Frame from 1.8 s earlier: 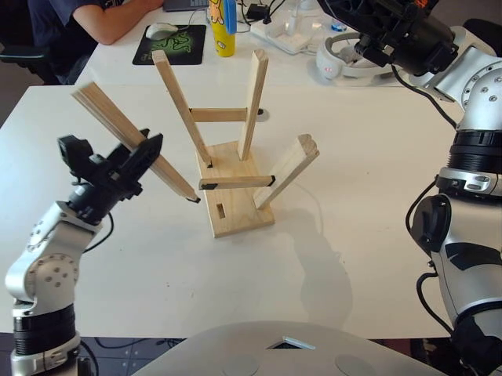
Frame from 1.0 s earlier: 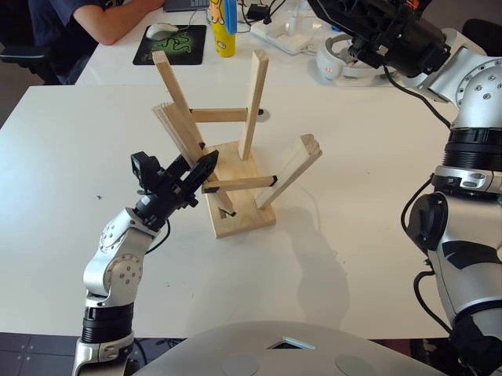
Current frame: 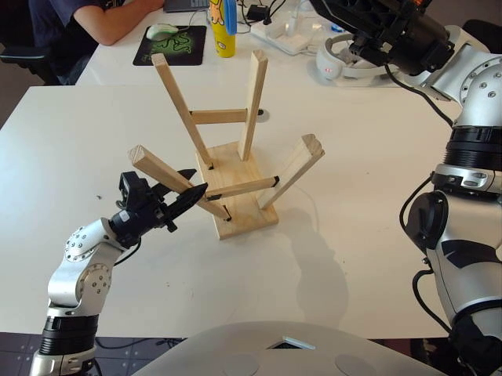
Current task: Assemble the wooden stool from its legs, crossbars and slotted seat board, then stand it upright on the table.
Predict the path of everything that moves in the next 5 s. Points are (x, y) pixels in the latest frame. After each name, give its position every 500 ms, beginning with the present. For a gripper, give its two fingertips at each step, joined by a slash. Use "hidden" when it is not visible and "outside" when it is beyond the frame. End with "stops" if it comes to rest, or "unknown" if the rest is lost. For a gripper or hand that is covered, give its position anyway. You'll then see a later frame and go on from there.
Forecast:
wooden stool leg: (184, 186) (187, 186) (182, 187) (183, 189) (188, 194) (194, 199) (198, 200) (201, 198) (203, 196) (203, 192) (204, 187)
wooden stool with slotted seat: (239, 161) (240, 161) (228, 162) (224, 161) (223, 163) (223, 164) (224, 164) (227, 162) (229, 161) stops
left gripper: (196, 170)/(208, 184) (201, 170)/(210, 186) (193, 171)/(203, 186) (192, 172)/(204, 186) (198, 177)/(211, 191) (204, 181)/(218, 196) (209, 182)/(222, 198) (213, 181)/(226, 198) (216, 180)/(229, 198) (218, 177)/(229, 196) (219, 174)/(229, 194)
right gripper: outside outside (267, 114)/(276, 154) (248, 141)/(264, 176) (254, 136)/(269, 170) (260, 132)/(275, 164) (261, 131)/(276, 163) (259, 132)/(273, 164) (258, 133)/(271, 166) (255, 131)/(267, 166) (253, 129)/(264, 165)

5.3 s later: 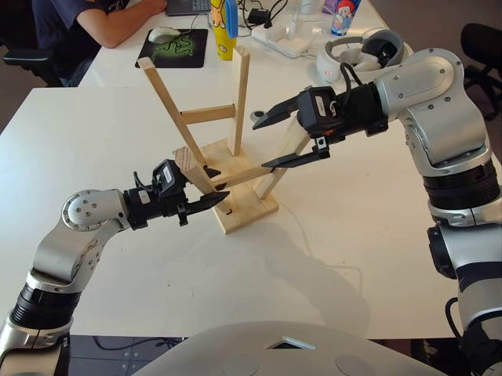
wooden stool leg: (206, 184) (211, 179) (211, 182) (209, 186) (209, 186) (206, 179) (201, 176) (196, 174) stops
wooden stool with slotted seat: (234, 159) (236, 160) (237, 159) (237, 159) (238, 159) (234, 153) (231, 151) (229, 150) stops
left gripper: (221, 172)/(230, 192) (226, 170)/(234, 189) (224, 171)/(233, 190) (224, 174)/(233, 193) (224, 175)/(233, 193) (218, 168)/(230, 187) (196, 170)/(207, 184) (171, 175)/(177, 183) (140, 120)/(147, 122) (152, 27)/(162, 26) (202, 17)/(214, 16)
right gripper: (253, 128)/(261, 165) (251, 118)/(256, 155) (224, 90)/(225, 131) (230, 38)/(223, 75) (231, 34)/(224, 71) (236, 28)/(229, 65) (272, 28)/(258, 56) (314, 29)/(292, 48) (326, 54)/(304, 72) (306, 91)/(290, 116) (305, 91)/(289, 117)

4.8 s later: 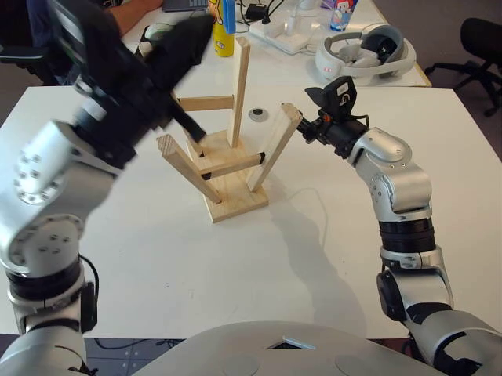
wooden stool leg: (192, 173) (194, 175) (139, 179) (129, 179) (129, 179) (129, 179) (130, 179) (144, 165) (181, 160) (143, 198) (132, 207)
wooden stool with slotted seat: (227, 150) (227, 150) (193, 159) (187, 160) (187, 160) (187, 160) (188, 160) (201, 153) (235, 163) (218, 203) (212, 213)
right gripper: (305, 90)/(289, 116) (304, 92)/(289, 117) (258, 110)/(250, 143) (246, 101)/(237, 130) (243, 86)/(229, 108) (239, 70)/(222, 85) (244, 78)/(233, 88) (262, 74)/(253, 82) (319, 96)/(307, 102) (323, 152)/(314, 175) (306, 151)/(289, 179)

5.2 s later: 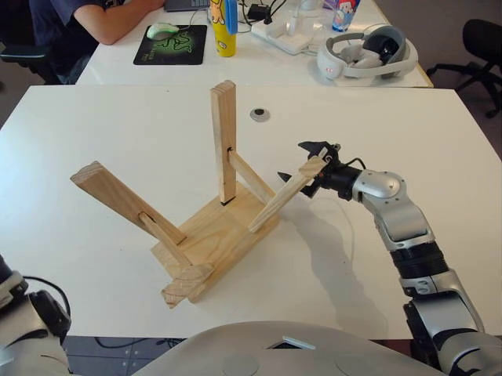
wooden stool leg: (133, 207) (133, 207) (150, 191) (179, 164) (196, 151) (200, 147) stops
wooden stool with slotted seat: (213, 213) (213, 213) (223, 207) (238, 197) (245, 191) stops
left gripper: outside (130, 250)/(133, 252) (158, 254)/(160, 257) (180, 219)/(182, 223) (194, 192)/(196, 196) (197, 187)/(200, 191) (198, 188)/(200, 192) (181, 194)/(183, 198) (153, 205)/(155, 209) (168, 231)/(171, 233) (182, 235)/(183, 238)
right gripper: (298, 144)/(278, 173) (299, 145)/(276, 172) (298, 158)/(283, 186) (299, 179)/(296, 210) (361, 94)/(341, 124) (341, 75)/(323, 96) (300, 74)/(289, 82) (302, 118)/(294, 127) (333, 193)/(326, 211) (318, 224)/(310, 236) (306, 234)/(303, 238)

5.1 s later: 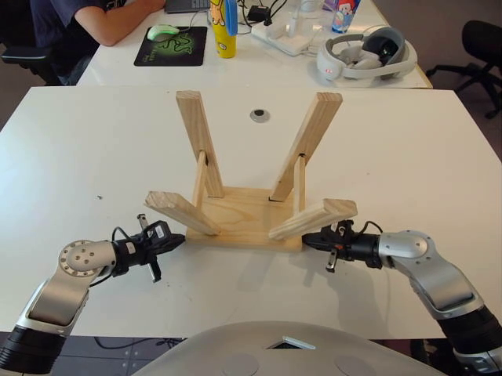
wooden stool leg: (202, 148) (205, 139) (208, 130) (210, 126) (210, 126) (211, 126) (210, 127) (201, 107) (208, 117) (218, 142) (229, 155)
wooden stool with slotted seat: (249, 190) (250, 172) (251, 153) (250, 145) (249, 145) (250, 145) (249, 147) (242, 113) (252, 84) (260, 99) (267, 111)
left gripper: (184, 236)/(186, 239) (185, 215)/(187, 219) (185, 195)/(187, 198) (184, 177)/(186, 180) (175, 188)/(178, 191) (191, 196)/(193, 198) (193, 198)/(194, 201) (182, 174)/(184, 178) (175, 118)/(177, 122) (180, 107)/(182, 111) (166, 123)/(169, 126)
right gripper: (304, 236)/(302, 239) (311, 212)/(309, 216) (318, 189)/(315, 193) (319, 171)/(316, 175) (319, 178)/(317, 180) (307, 186)/(306, 189) (304, 192)/(302, 195) (313, 160)/(311, 164) (332, 119)/(329, 123) (333, 111)/(331, 115) (348, 110)/(346, 113)

